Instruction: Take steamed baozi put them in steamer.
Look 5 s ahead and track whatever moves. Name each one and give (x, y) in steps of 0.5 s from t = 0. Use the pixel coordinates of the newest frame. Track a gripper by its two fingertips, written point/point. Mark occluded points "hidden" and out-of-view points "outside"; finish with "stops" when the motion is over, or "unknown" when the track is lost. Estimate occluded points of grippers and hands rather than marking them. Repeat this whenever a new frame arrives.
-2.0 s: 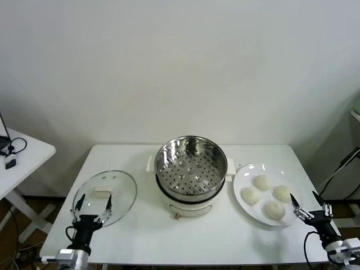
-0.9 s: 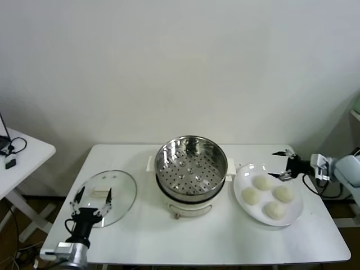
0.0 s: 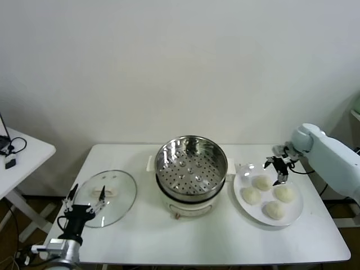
white baozi: (263, 182) (263, 182) (261, 182) (262, 182) (261, 179) (253, 147) (218, 130) (190, 146) (188, 155) stops
robot's left gripper: (76, 186)/(102, 187) (75, 187)/(101, 188) (75, 189)/(101, 190) (74, 189)/(100, 190) (73, 190)/(99, 191) (70, 191)/(96, 192) (70, 191)/(96, 192) (65, 192)/(92, 192) (65, 193)/(92, 194) stops
robot's right gripper: (263, 171)/(271, 189) (259, 176)/(267, 193) (258, 174)/(266, 191) (259, 177)/(265, 191) (258, 172)/(264, 185) (241, 137)/(253, 148) (203, 132)/(219, 138) (181, 148)/(197, 150) (180, 156)/(196, 156) (182, 160)/(198, 159) (182, 155)/(202, 155)

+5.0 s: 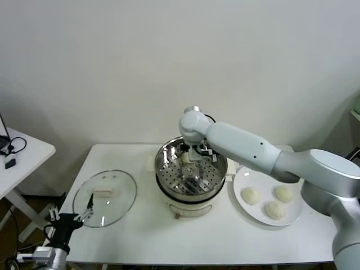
white baozi: (251, 196) (251, 196) (251, 196) (251, 196) (251, 196) (251, 196) (250, 195) (245, 177) (238, 155) (208, 149) (183, 162)
robot's left gripper: (63, 195)/(90, 196) (66, 192)/(92, 193) (72, 188)/(98, 189) (72, 188)/(99, 189) (73, 190)/(99, 191) (72, 191)/(98, 192) (73, 191)/(99, 191) (73, 190)/(99, 191) (76, 186)/(102, 187) (83, 183)/(109, 185) (84, 186)/(109, 188)
robot's right gripper: (182, 155)/(202, 155) (205, 141)/(225, 152) (243, 157)/(255, 176) (254, 185)/(263, 205) (251, 187)/(258, 206) (247, 188)/(253, 207) (247, 190)/(251, 205) (247, 178)/(250, 191) (236, 149)/(240, 163) (201, 143)/(205, 156) (177, 162)/(181, 175)

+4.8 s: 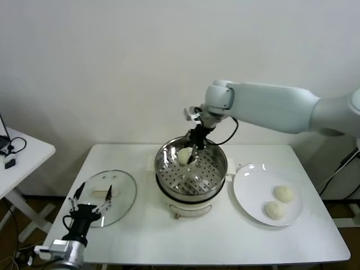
white baozi: (186, 156) (179, 170) (174, 175) stops
robot's left gripper: (83, 185)/(109, 187) (85, 186)/(110, 188) (89, 187)/(114, 188) (89, 188)/(114, 189) (89, 189)/(114, 190) (86, 187)/(112, 187) (81, 188)/(107, 189) (81, 190)/(107, 191) stops
robot's right gripper: (181, 155)/(186, 168) (175, 168)/(180, 181) (170, 170)/(175, 183) (170, 168)/(175, 183) (176, 160)/(183, 179) (219, 150)/(231, 170) (262, 173)/(273, 194) (277, 194)/(288, 215) (272, 198)/(283, 219) (268, 201)/(279, 220) (268, 203)/(277, 218)

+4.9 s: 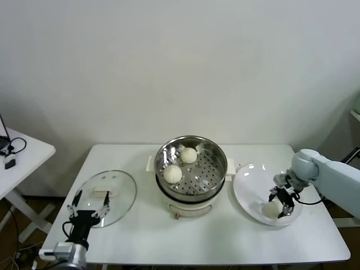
white baozi: (273, 209) (269, 187) (246, 157) (218, 146) (203, 173) (201, 178) (199, 182) stops
robot's left gripper: (80, 192)/(106, 193) (80, 192)/(106, 192) (84, 192)/(109, 193) (78, 196)/(104, 197) (76, 199)/(102, 199) (79, 200)/(105, 200) (80, 200)/(106, 200) (83, 198)/(108, 200) (90, 191)/(115, 193) (100, 185)/(125, 187) (99, 185)/(124, 187)
robot's right gripper: (268, 203)/(277, 219) (264, 190)/(274, 205) (244, 140)/(259, 150) (201, 148)/(219, 151) (193, 177)/(210, 178) (191, 187)/(207, 185) (190, 188)/(208, 185) (189, 184)/(211, 179) (203, 160)/(226, 168) (255, 153)/(269, 173) (290, 171)/(300, 192)

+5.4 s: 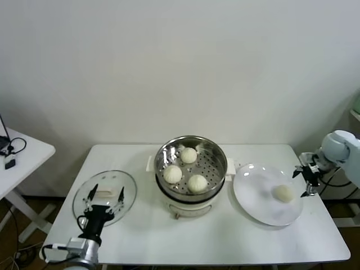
white baozi: (284, 194) (284, 194) (284, 194) (276, 183) (266, 169) (248, 152) (221, 145) (209, 154) (209, 160) (209, 163) (210, 166)
robot's left gripper: (96, 186)/(121, 188) (94, 187)/(119, 189) (93, 188)/(118, 190) (92, 188)/(117, 190) (88, 188)/(113, 190) (91, 185)/(116, 187) (84, 187)/(111, 189) (79, 189)/(106, 191) (78, 190)/(104, 192) (80, 189)/(106, 191) (82, 188)/(108, 190)
robot's right gripper: (293, 178)/(300, 198) (284, 184)/(290, 202) (281, 186)/(287, 205) (280, 186)/(284, 202) (273, 175)/(277, 191) (246, 146)/(250, 161) (217, 138)/(222, 153) (205, 149)/(210, 163) (206, 159)/(211, 173) (206, 161)/(212, 176) (203, 156)/(209, 173)

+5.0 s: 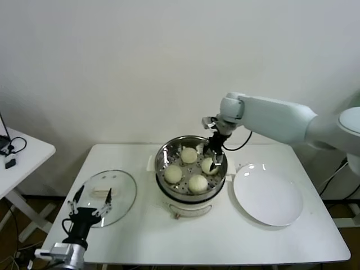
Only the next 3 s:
robot's left gripper: (82, 188)/(108, 190) (82, 184)/(109, 185) (82, 179)/(110, 180) (83, 178)/(111, 178) (83, 181)/(111, 181) (79, 183)/(107, 183) (77, 184)/(104, 183)
robot's right gripper: (203, 156)/(209, 173) (208, 146)/(213, 165) (216, 136)/(215, 157) (223, 130)/(213, 149) (248, 144)/(229, 157) (261, 181)/(240, 187) (266, 196)/(243, 200)

